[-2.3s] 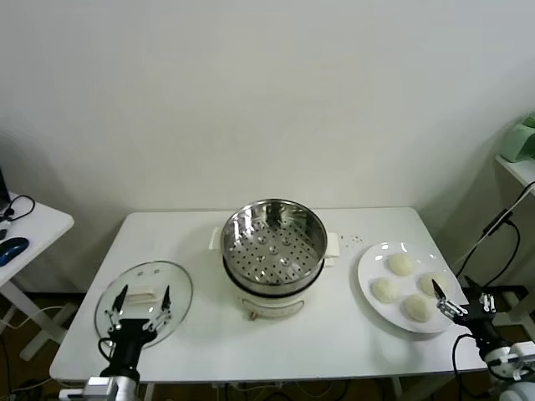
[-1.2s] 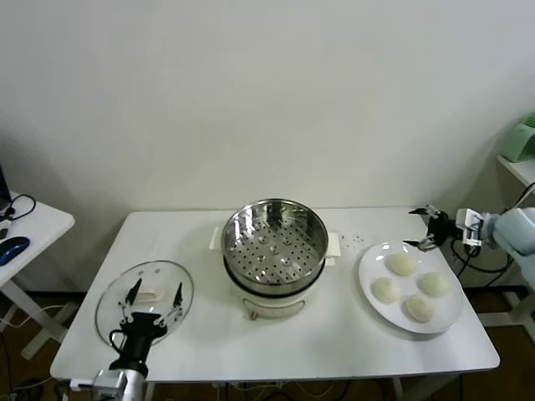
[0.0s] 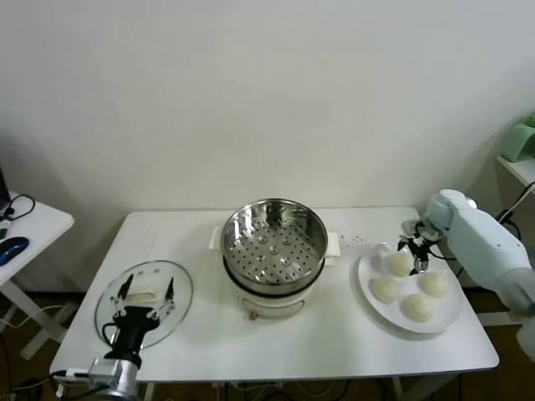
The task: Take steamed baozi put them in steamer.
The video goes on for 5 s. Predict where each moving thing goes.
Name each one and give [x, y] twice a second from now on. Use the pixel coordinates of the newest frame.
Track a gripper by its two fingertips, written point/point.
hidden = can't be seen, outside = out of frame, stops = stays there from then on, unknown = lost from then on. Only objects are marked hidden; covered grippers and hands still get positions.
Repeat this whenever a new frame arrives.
white baozi: [400, 264] [400, 263] [398, 256] [384, 231] [348, 185] [282, 197] [273, 218] [275, 223] [277, 228] stops
robot's left gripper: [130, 278]/[169, 280] [129, 279]/[168, 281] [128, 280]/[167, 281] [124, 281]/[164, 282] [127, 279]/[167, 281] [124, 281]/[165, 284] [122, 283]/[163, 285] [122, 286]/[163, 287] [122, 285]/[163, 286] [125, 283]/[165, 284] [126, 275]/[167, 276]
robot's right gripper: [396, 253]/[406, 278] [395, 255]/[403, 276] [395, 251]/[402, 269] [375, 215]/[386, 233] [316, 180]/[336, 193] [262, 203]/[285, 209] [264, 223]/[287, 227] [266, 232]/[289, 235] [263, 228]/[292, 231] [293, 201]/[323, 211] [361, 203]/[379, 230]

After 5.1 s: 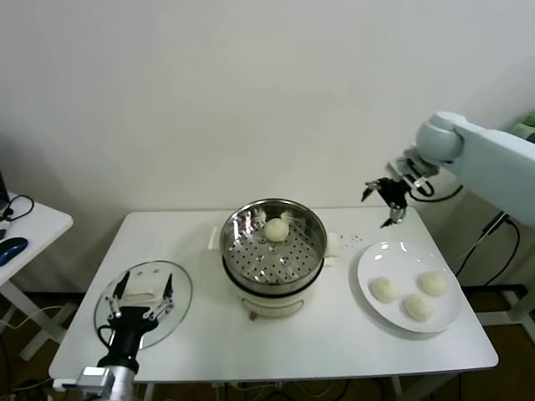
white baozi: [385, 290] [385, 290] [385, 290] [385, 290] [384, 287] [383, 278] [364, 227] [307, 195] [281, 207] [266, 228] [251, 250]
robot's left gripper: [126, 275]/[167, 277] [126, 282]/[167, 283] [128, 285]/[168, 286] [127, 287]/[167, 287] [127, 288]/[166, 288] [126, 287]/[166, 287] [127, 285]/[168, 285] [131, 279]/[171, 280] [127, 283]/[168, 284] stops
robot's right gripper: [369, 211]/[385, 239] [383, 261]/[396, 289] [381, 276]/[392, 304] [378, 277]/[388, 305] [377, 279]/[385, 301] [377, 269]/[383, 291] [357, 212]/[361, 233] [295, 183]/[297, 204] [251, 221]/[254, 241] [247, 240]/[250, 260] [248, 244]/[251, 264]

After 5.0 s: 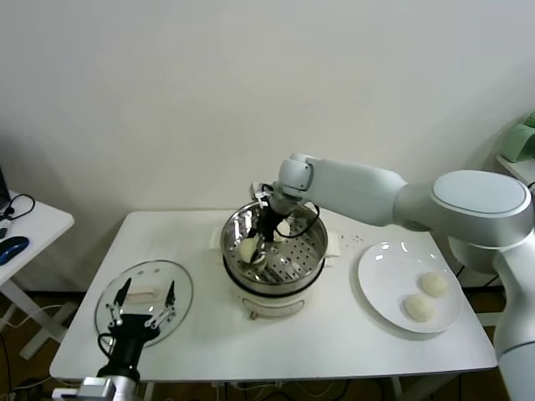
white baozi: [419, 307] [419, 307] [419, 307] [419, 307] [419, 307] [419, 307] [419, 307] [418, 306] [417, 297] [415, 289] [368, 236]
robot's right gripper: [248, 244]/[251, 264] [249, 242]/[253, 267] [256, 229]/[263, 256] [320, 213]/[332, 242] [392, 248]/[406, 277] [416, 287]/[432, 317] [415, 294]/[431, 324] [411, 294]/[427, 324] [412, 297]/[425, 322] [404, 277]/[419, 300] [363, 210]/[388, 225]

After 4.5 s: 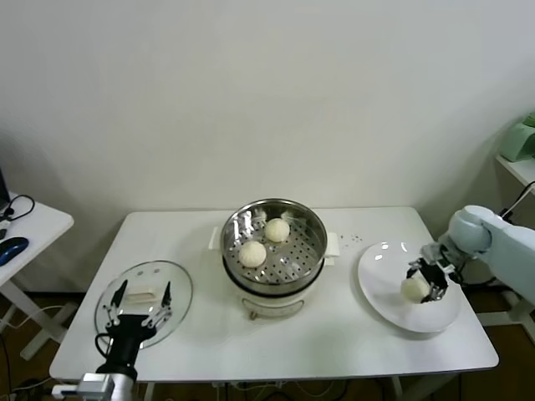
white baozi: [415, 289] [368, 236] [329, 216] [304, 243] [279, 270] [282, 270] stops
robot's left gripper: [124, 284]/[165, 285] [125, 282]/[167, 284] [127, 285]/[169, 286] [125, 289]/[167, 291] [125, 291]/[166, 293] [125, 292]/[167, 294] [126, 293]/[167, 294] [125, 293]/[166, 294] [128, 286]/[168, 286] [134, 282]/[174, 283] [136, 286]/[177, 287]
robot's right gripper: [404, 277]/[419, 300] [363, 210]/[388, 225] [294, 219]/[322, 220] [266, 263]/[294, 257] [265, 277]/[292, 269] [270, 279]/[297, 271] [269, 279]/[300, 270] [269, 259]/[302, 254] [314, 216]/[339, 241] [407, 231]/[421, 262] [440, 254]/[454, 284]

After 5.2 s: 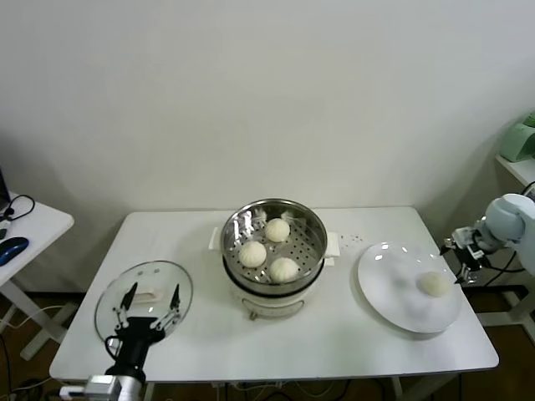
white baozi: [434, 284] [434, 284] [435, 285] [436, 285] [435, 284] [434, 284] [432, 280] [412, 247] [360, 198] [315, 212] [299, 237]
robot's left gripper: [134, 287]/[174, 287] [133, 284]/[173, 285] [134, 283]/[173, 283] [134, 283]/[174, 283] [135, 284]/[174, 284] [135, 284]/[174, 284] [135, 285]/[175, 286] [137, 288]/[176, 288] [140, 288]/[179, 289] [145, 287]/[184, 289] [145, 290]/[184, 293]
robot's right gripper: [440, 257]/[453, 286] [428, 265]/[440, 293] [426, 271]/[438, 299] [427, 274]/[438, 299] [429, 273]/[438, 296] [429, 274]/[437, 295] [429, 270]/[436, 290] [410, 239]/[414, 258] [360, 191]/[363, 210] [311, 196]/[313, 215] [299, 229]/[301, 247]

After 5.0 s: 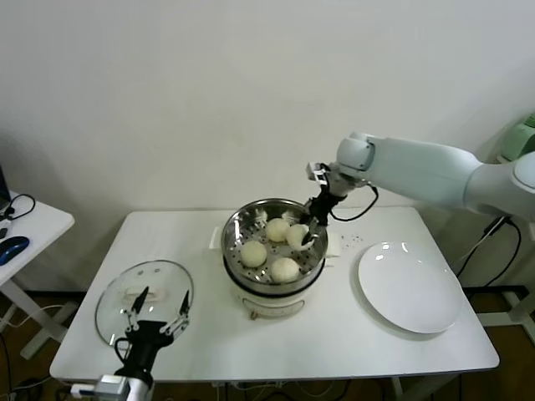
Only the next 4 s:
robot's left gripper: [145, 290]/[184, 293] [143, 291]/[182, 293] [145, 292]/[184, 294] [144, 291]/[183, 293] [141, 286]/[180, 287] [136, 280]/[177, 281] stops
robot's right gripper: [299, 229]/[301, 247] [304, 237]/[307, 255] [302, 230]/[306, 255] [298, 217]/[302, 243] [305, 194]/[306, 224] [334, 177]/[324, 208] [359, 182]/[335, 205] [387, 244]/[357, 253] [404, 279]/[372, 284]

